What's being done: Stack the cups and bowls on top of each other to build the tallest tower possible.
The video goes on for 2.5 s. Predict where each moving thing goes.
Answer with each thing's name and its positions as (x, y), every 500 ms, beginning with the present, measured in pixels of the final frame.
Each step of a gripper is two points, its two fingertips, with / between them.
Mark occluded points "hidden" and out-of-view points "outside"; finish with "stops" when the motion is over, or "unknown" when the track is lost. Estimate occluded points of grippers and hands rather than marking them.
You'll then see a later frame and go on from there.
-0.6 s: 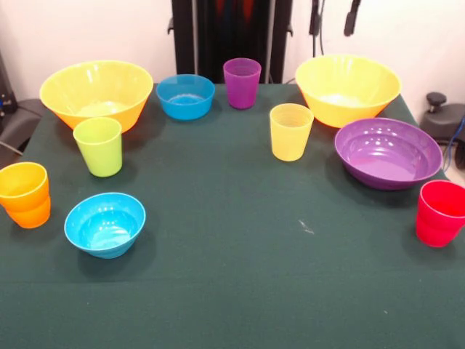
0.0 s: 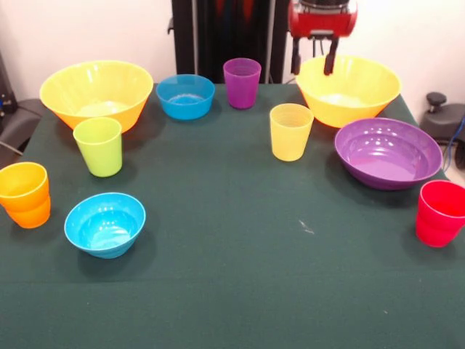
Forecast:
large yellow bowl: (348, 91) (350, 89) (352, 72) (348, 71) (352, 70) (365, 70)
gripper: (326, 77)/(302, 77) (329, 99)/(306, 99) (323, 111)/(302, 110) (322, 116)/(302, 115) (328, 114)/(308, 114) (347, 100)/(326, 100)

